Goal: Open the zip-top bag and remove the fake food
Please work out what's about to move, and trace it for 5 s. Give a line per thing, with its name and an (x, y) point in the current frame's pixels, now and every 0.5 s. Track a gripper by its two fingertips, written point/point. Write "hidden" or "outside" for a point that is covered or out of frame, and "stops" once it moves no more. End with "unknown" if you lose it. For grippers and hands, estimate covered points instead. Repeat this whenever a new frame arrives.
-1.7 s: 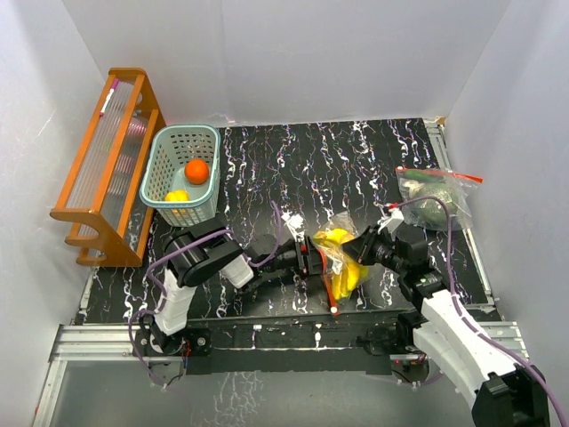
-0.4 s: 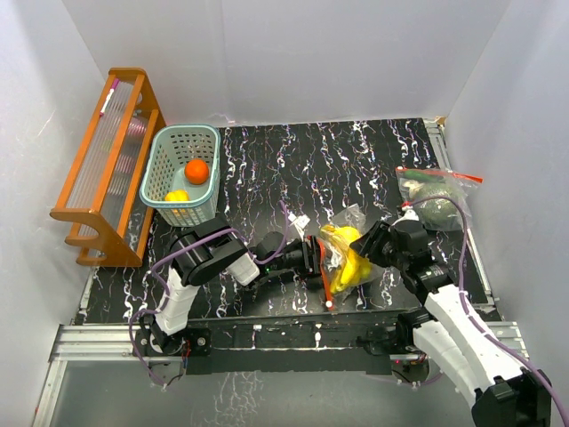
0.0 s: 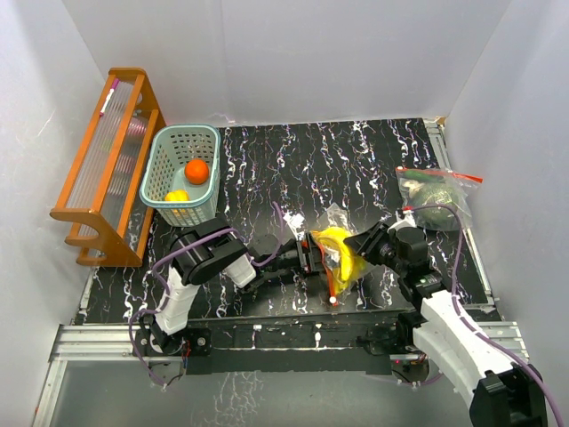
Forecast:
yellow fake banana bunch: (340, 256) (337, 256) (337, 260) (337, 266) (338, 269) (335, 269) (333, 269) (337, 264) (341, 256) (342, 259) (341, 265)
robot's left gripper: (332, 267)/(341, 265) (335, 264)/(335, 264) (329, 268)/(336, 264) (329, 271)/(335, 267) (330, 272)/(332, 271) (330, 261)/(333, 260) (331, 264)/(335, 261) (326, 272)/(331, 269) (326, 273)/(331, 270) (332, 265)/(338, 262) (331, 262)/(336, 260)
robot's right gripper: (344, 241)/(351, 245) (342, 242)/(345, 245) (341, 242)/(342, 243) (341, 241)/(342, 242) (344, 249)/(345, 249) (345, 252)/(347, 253) (343, 250)/(344, 251) (341, 249)/(342, 249) (340, 234)/(341, 234) (340, 235)/(341, 235) (339, 249)/(340, 249)

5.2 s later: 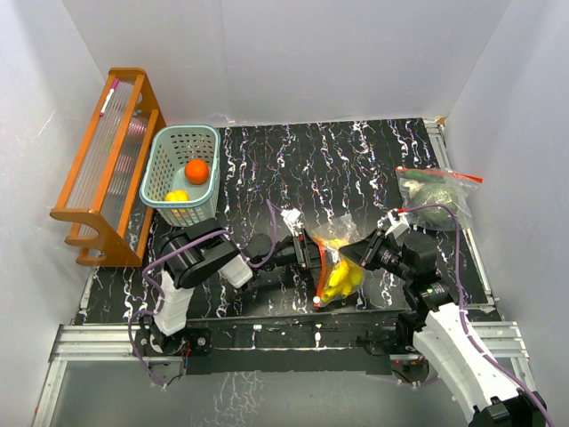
yellow fake banana bunch: (340, 269) (349, 269) (357, 268) (352, 268) (337, 270) (330, 264) (328, 253) (324, 247) (321, 241) (318, 240) (314, 245)
clear zip-top bag with white label: (338, 259) (345, 260) (352, 260) (348, 260) (337, 261) (334, 253) (336, 240) (334, 231) (329, 225) (326, 222) (324, 228)
robot's left gripper: (335, 262)/(340, 260) (341, 278)/(347, 275) (351, 280)/(357, 276) (357, 284)/(359, 282) (339, 288)/(341, 287) (321, 288)/(322, 287) (320, 279)/(321, 279) (315, 268)/(318, 269) (317, 255)/(320, 256) (317, 258)/(320, 258) (304, 263)/(306, 263)
robot's right gripper: (339, 248)/(340, 249) (338, 249)/(339, 249) (339, 247)/(340, 247) (341, 252)/(342, 252) (348, 235)/(349, 235) (365, 228)/(366, 229) (381, 218)/(382, 219) (375, 197)/(391, 207) (361, 203)/(375, 214) (362, 204)/(362, 205) (385, 196)/(386, 197)

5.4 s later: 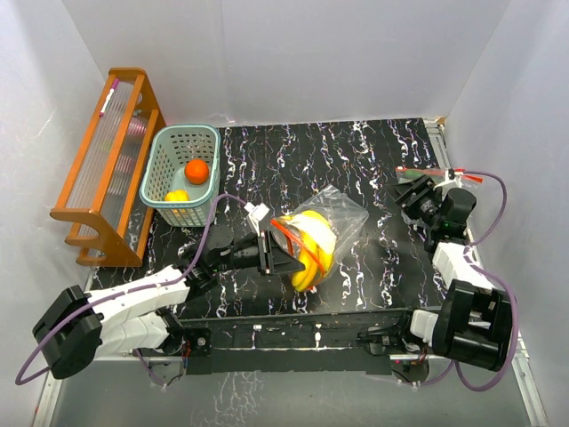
yellow fake banana bunch: (310, 249) (318, 227) (328, 203) (332, 201) (335, 202) (328, 211) (317, 222) (321, 230) (354, 199) (375, 179) (375, 179)
clear zip-top bag with white label: (323, 232) (330, 209) (338, 183) (340, 181) (340, 182) (335, 188) (328, 197) (331, 204) (360, 179) (379, 162) (380, 162)
robot's left gripper: (302, 266)/(305, 266) (318, 240)/(320, 240) (320, 219)/(321, 219) (324, 219)/(323, 218) (326, 220)/(324, 218) (323, 221)/(323, 220) (305, 238)/(306, 238) (303, 247)/(303, 246) (313, 243)/(313, 243) (320, 244)/(320, 244) (316, 248)/(316, 248)
robot's right gripper: (386, 185)/(394, 194) (365, 206)/(373, 216) (370, 201)/(371, 206) (370, 182)/(370, 180) (354, 175)/(354, 175) (352, 168)/(352, 168) (365, 184)/(365, 184) (370, 178)/(371, 178) (384, 172)/(385, 172) (372, 178)/(387, 183) (350, 162)/(378, 167)

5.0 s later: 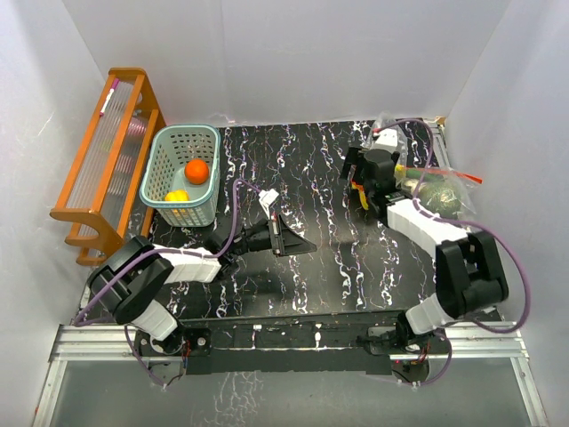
yellow fake banana bunch: (375, 179) (375, 179) (371, 178) (360, 177) (352, 178) (340, 188) (334, 183) (326, 188) (324, 196) (318, 208) (307, 223)
clear zip-top bag with white label: (380, 162) (380, 162) (376, 162) (366, 160) (353, 163) (342, 170) (336, 166) (330, 170) (332, 174) (339, 175) (349, 184)
robot's left gripper: (316, 248)/(317, 247) (316, 249)/(316, 249) (314, 252)/(315, 252) (313, 257)/(314, 257) (316, 242)/(318, 241) (323, 229)/(326, 232) (328, 222)/(332, 228) (328, 214)/(333, 229) (333, 211)/(335, 220) (324, 226)/(324, 232) (308, 250)/(308, 257)
robot's right gripper: (348, 163)/(375, 167) (364, 152)/(395, 159) (374, 147)/(394, 151) (380, 137)/(382, 138) (358, 149)/(360, 150) (347, 153)/(348, 153) (343, 147)/(344, 148) (337, 151)/(337, 152) (336, 157)/(336, 158) (353, 155)/(353, 156) (382, 159)/(381, 161)

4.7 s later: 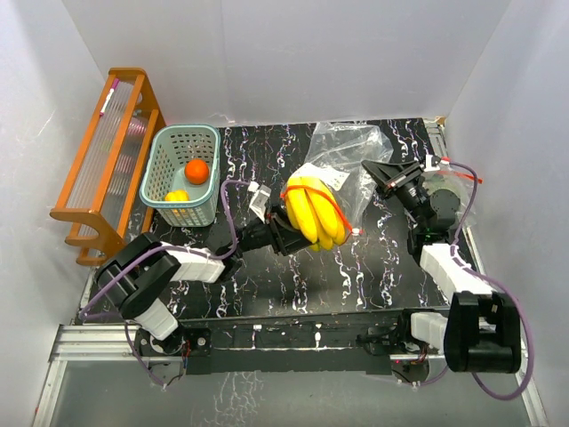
yellow fake banana bunch: (316, 212) (303, 225) (282, 162) (201, 131) (174, 144) (187, 153) (191, 163) (192, 177) stops
clear zip-top bag with white label: (340, 175) (352, 189) (346, 213) (336, 233) (333, 239) (333, 238) (332, 223) (330, 200) (324, 171) (334, 160) (373, 159)
fake orange: (196, 171) (196, 171) (196, 171) (196, 171) (196, 171) hidden hidden (207, 165) stops
robot's left gripper: (318, 232)/(319, 238) (304, 253)/(304, 260) (298, 185)/(305, 189) (200, 149)/(211, 147) (182, 163)/(191, 158) (192, 170)/(201, 166) (196, 172)/(210, 166) (196, 155)/(212, 152) (222, 161)/(238, 162) (227, 171)/(235, 171) (247, 179)/(261, 180)
robot's right gripper: (365, 159)/(364, 161) (379, 167)/(378, 169) (372, 189)/(372, 190) (362, 212)/(362, 213) (360, 217)/(359, 219) (360, 217)/(359, 219) (359, 217)/(359, 219) (351, 198)/(351, 199) (330, 137)/(330, 138) (345, 124)/(360, 135) (388, 144)/(416, 157)

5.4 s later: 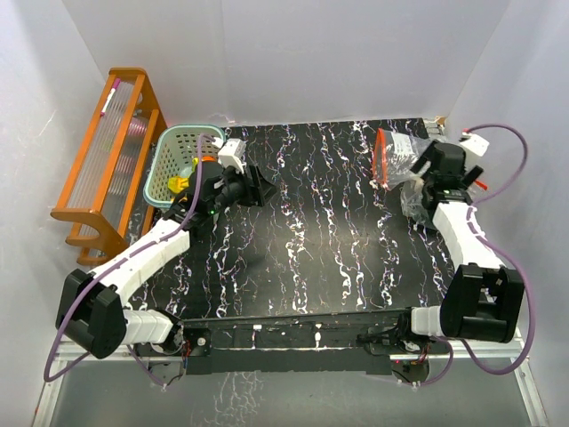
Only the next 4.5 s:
clear zip-top bag with white label: (405, 157) (405, 157) (405, 157) (405, 157) (405, 157) (402, 156) (398, 154) (398, 153) (395, 151) (390, 149)
zip-top bag of green vegetables: (438, 196) (439, 195) (440, 194) (441, 193) (443, 192) (438, 195) (429, 199) (428, 200) (417, 202) (369, 217)
robot's left gripper: (263, 186)/(279, 188) (271, 189)/(286, 192) (278, 192)/(293, 195) (285, 199)/(300, 203) (287, 198)/(303, 203) (284, 199)/(305, 205) (283, 201)/(306, 206) (283, 201)/(306, 206) (279, 206)/(303, 212) (278, 208)/(301, 213)
robot's right gripper: (426, 164)/(453, 182) (417, 193)/(441, 212) (374, 195)/(396, 208) (420, 166)/(439, 179) (439, 176)/(459, 190) (406, 192)/(427, 205) (377, 196)/(398, 205) (428, 158)/(452, 171) (427, 177)/(447, 190) (377, 201)/(389, 214)

